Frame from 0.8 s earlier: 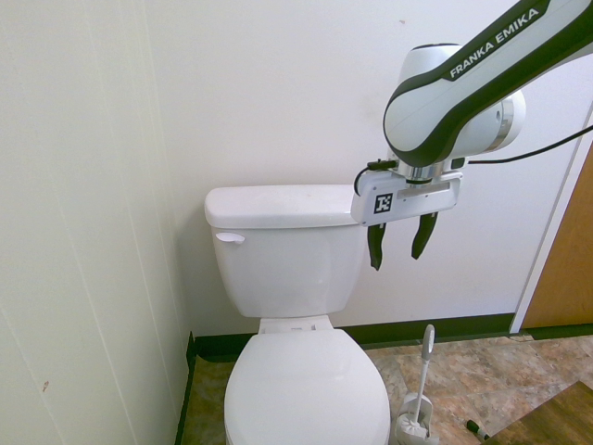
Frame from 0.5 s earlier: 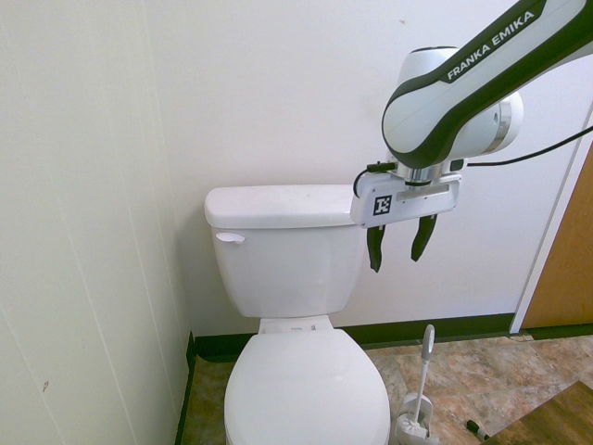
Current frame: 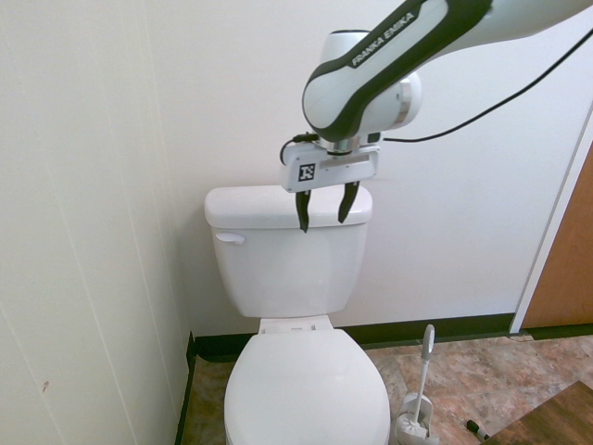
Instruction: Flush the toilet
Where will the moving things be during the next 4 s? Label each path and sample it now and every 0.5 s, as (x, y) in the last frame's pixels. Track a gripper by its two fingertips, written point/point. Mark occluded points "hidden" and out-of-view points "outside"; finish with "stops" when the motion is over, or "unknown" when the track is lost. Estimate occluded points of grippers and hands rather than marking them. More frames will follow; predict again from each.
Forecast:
robot gripper: (305, 231)/(340, 222) (276, 231)/(307, 223) (247, 230)/(273, 224) (221, 230)/(241, 225) (223, 231)/(233, 228) (226, 235)/(227, 234) (225, 248)/(227, 246) (224, 236)/(226, 235) (238, 211)/(239, 209)

